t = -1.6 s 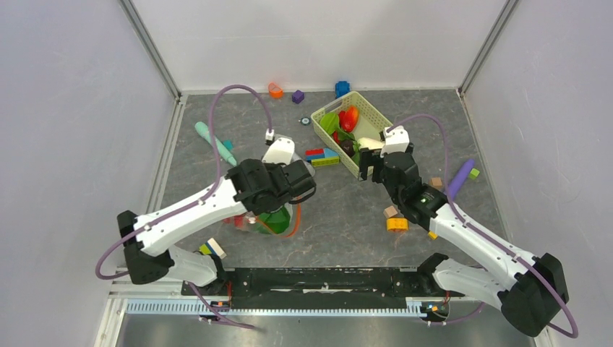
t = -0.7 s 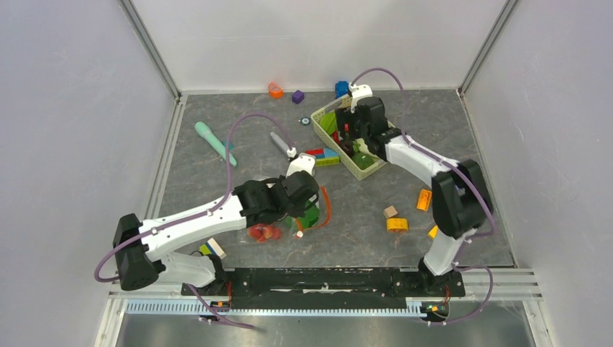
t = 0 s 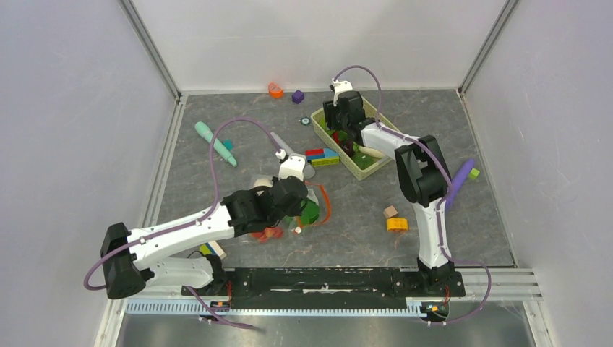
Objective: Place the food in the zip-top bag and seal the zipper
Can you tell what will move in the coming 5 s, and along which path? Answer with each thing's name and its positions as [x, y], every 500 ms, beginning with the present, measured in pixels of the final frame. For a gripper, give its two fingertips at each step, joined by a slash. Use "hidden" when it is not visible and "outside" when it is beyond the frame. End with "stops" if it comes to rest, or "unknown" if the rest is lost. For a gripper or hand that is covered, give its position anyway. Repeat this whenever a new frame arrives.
white radish with green leaves: [370, 153] [369, 152] [367, 148] [366, 138] [363, 137] [358, 138] [356, 139] [355, 140] [356, 139] [359, 137] [361, 135]
robot's right gripper: [327, 121]/[341, 117] [334, 121]/[335, 121] [349, 117]/[349, 117] [363, 114]/[363, 114] [366, 119]/[366, 119] [364, 139]/[386, 135] [355, 117]/[381, 124] [354, 126]/[377, 136] [355, 138]/[375, 146] [366, 144]/[369, 145] [364, 133]/[370, 134]

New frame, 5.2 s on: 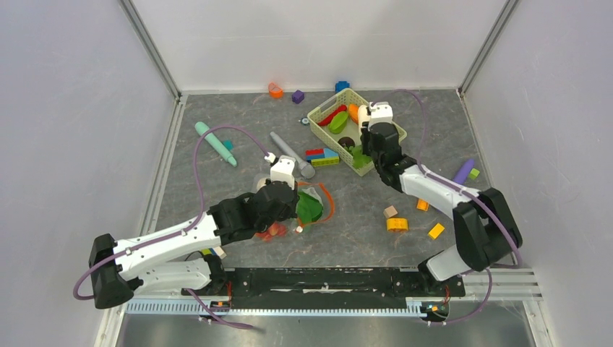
clear zip-top bag with orange zipper: [294, 205] [294, 205] [294, 205] [295, 205] [296, 207] [299, 209] [301, 211] [305, 208] [311, 204] [315, 202] [321, 200]
white radish with green leaves: [363, 136] [356, 149] [348, 187] [350, 220] [348, 229] [335, 218] [318, 209] [305, 196] [309, 189] [313, 187] [319, 186]
bunch of red berries: [271, 227] [271, 227] [271, 227] [271, 227] [271, 227] [272, 228] [275, 229] [280, 225] [287, 220] hidden [305, 197]
dark green leafy vegetable: [307, 207] [308, 207] [308, 208] [308, 208] [310, 211] [314, 220] [318, 224] [324, 224] [328, 222] stops
robot's left gripper: [298, 196]/[298, 196] [298, 196]/[298, 196] [299, 196]/[299, 196] [300, 197]/[300, 197] [302, 198]/[302, 198] [310, 207]/[310, 207] [316, 214]/[316, 214] [321, 216]/[321, 216] [325, 220]/[325, 220] [322, 219]/[322, 219] [319, 216]/[319, 216]
robot's right gripper: [366, 136]/[372, 136] [357, 155]/[364, 151] [349, 193]/[353, 187] [356, 226]/[358, 220] [356, 233]/[358, 227] [340, 224]/[342, 219] [319, 214]/[323, 211] [308, 201]/[313, 201] [310, 195]/[316, 195] [313, 194]/[319, 194] [314, 194]/[323, 193]

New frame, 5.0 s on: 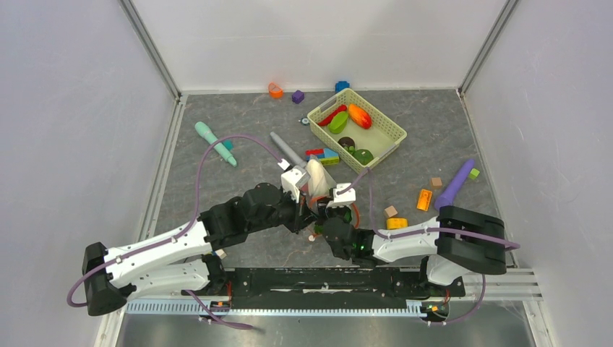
clear zip-top bag with orange zipper: [322, 200] [317, 207] [312, 211] [306, 209] [306, 207] [307, 206] [309, 205] [305, 203] stops
white radish with green leaves: [320, 186] [318, 192] [316, 198] [313, 196] [311, 195] [308, 194] [306, 194] [300, 190] stops
bunch of red berries: [305, 197] [304, 217] [294, 229] [289, 228] [287, 226] [286, 225] [285, 223] stops
dark green leafy vegetable: [330, 220] [328, 224] [329, 227] [323, 220] [321, 217] [322, 216] [323, 215] [319, 212] stops
robot's left gripper: [319, 216]/[319, 216] [317, 213]/[317, 213] [320, 218]/[320, 218] [309, 204]/[309, 204] [308, 203]/[308, 203] [306, 201]/[306, 201] [295, 194]/[295, 194] [285, 189]/[285, 189] stops
robot's right gripper: [314, 194]/[323, 193] [311, 197]/[329, 193] [312, 203]/[331, 196] [305, 219]/[317, 211] [312, 213]/[334, 199] [335, 185]/[365, 177] [354, 142]/[383, 134] [351, 129]/[372, 112] [350, 127]/[365, 107] [349, 126]/[359, 104] [354, 124]/[362, 104]

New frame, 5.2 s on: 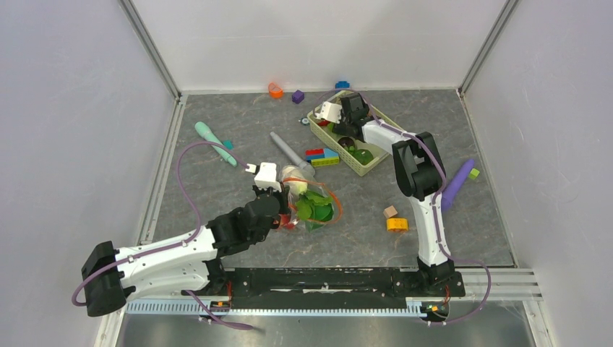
orange-red mango: hidden hidden hidden hidden hidden [353, 130] [336, 190] [328, 202] [320, 208] [315, 200] [310, 197]
robot's left gripper: [287, 185]/[287, 185] [287, 185]/[287, 185] [287, 186]/[287, 186] [287, 186]/[287, 186] [289, 187]/[289, 187] [293, 191]/[293, 191] [297, 195]/[297, 195] [300, 198]/[300, 198] [304, 202]/[304, 202] [307, 204]/[307, 204] [305, 207]/[305, 207]
robot's right gripper: [357, 127]/[363, 108] [358, 124]/[364, 106] [360, 121]/[364, 109] [362, 127]/[368, 115] [358, 115]/[368, 104] [349, 120]/[363, 111] [332, 212]/[334, 199] [322, 233]/[325, 222] [315, 217]/[323, 208] [305, 205]/[317, 200] [303, 199]/[317, 195]

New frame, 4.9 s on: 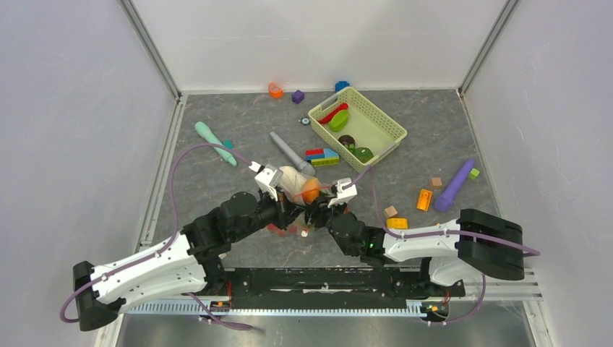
clear zip-top bag with orange zipper: [301, 203] [297, 216] [295, 217] [298, 215] [293, 209] [288, 205] stops
white radish with green leaves: [296, 186] [291, 198] [292, 200] [294, 199] [287, 195] [281, 192] stops
orange-red mango: [311, 195] [307, 205] [304, 208] [302, 210] [294, 205] [287, 201] stops
light green starfruit: [339, 121] [339, 121] [339, 121] [339, 121] [339, 121] [339, 121] [339, 121] [339, 121] [339, 121] [341, 120] [351, 116]
bunch of red berries: [281, 223] [278, 238] [281, 240] [282, 237] [274, 233] [268, 232] stops
dark green leafy vegetable: [314, 214] [314, 222] [315, 219] [318, 212] [309, 206] [303, 202] stops
robot's left gripper: [306, 207]/[306, 207] [301, 204]/[301, 204] [297, 201]/[297, 201] [292, 197]/[292, 197] [279, 191]/[279, 191] [270, 189]/[270, 189] [274, 190]/[274, 190] [278, 189]/[278, 189] stops
robot's right gripper: [303, 199]/[317, 196] [291, 210]/[308, 199] [290, 211]/[309, 193] [300, 207]/[321, 187] [325, 180]/[353, 168] [339, 133]/[369, 124] [340, 108]/[355, 86] [344, 123]/[351, 100] [333, 128]/[338, 105] [335, 126]/[343, 108] [344, 118]/[350, 111]

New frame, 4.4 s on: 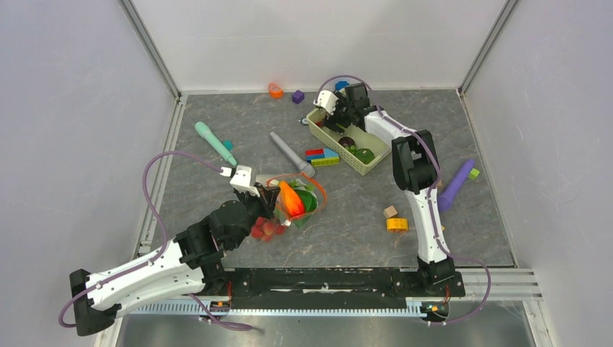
clear zip-top bag with orange zipper: [290, 203] [290, 204] [289, 205] [291, 206] [296, 209] [309, 213] [322, 217] [324, 218] [317, 218] [312, 218] [311, 217]
white radish with green leaves: [283, 190] [282, 190] [282, 190] [284, 191] [291, 195] [302, 198] [314, 201] [315, 201] [311, 202] [307, 202] [305, 201]
orange-red mango: [291, 198] [292, 200] [292, 202] [293, 204] [299, 209] [309, 214] [318, 219] [317, 221] [311, 224] [306, 226] [305, 224]
light green starfruit: [339, 121] [349, 117] [359, 112] [354, 140] [329, 201] [330, 202] [334, 198] [331, 198] [326, 201] [321, 202] [317, 199]
bunch of red berries: [267, 228] [267, 228] [266, 228] [266, 228] [270, 229] [287, 234] [302, 241] [305, 243] [296, 241] [289, 240] [288, 239]
dark green leafy vegetable: [305, 201] [305, 202] [305, 203] [306, 206] [313, 213] [325, 219] [336, 224] [337, 225] [330, 225] [326, 224] [325, 221]
robot's left gripper: [278, 187]/[278, 187] [278, 187]/[278, 187] [279, 187]/[279, 187] [282, 192]/[282, 192] [291, 195]/[291, 195] [324, 203]/[324, 203] [328, 209]/[328, 209] [312, 205]/[312, 205] [306, 206]/[306, 206] stops
robot's right gripper: [333, 127]/[340, 109] [344, 118]/[349, 111] [349, 109]/[356, 101] [343, 129]/[351, 122] [321, 198]/[325, 187] [329, 192]/[337, 184] [329, 195]/[340, 189] [310, 210]/[331, 188] [308, 220]/[323, 191] [315, 213]/[333, 184] [320, 205]/[342, 180]

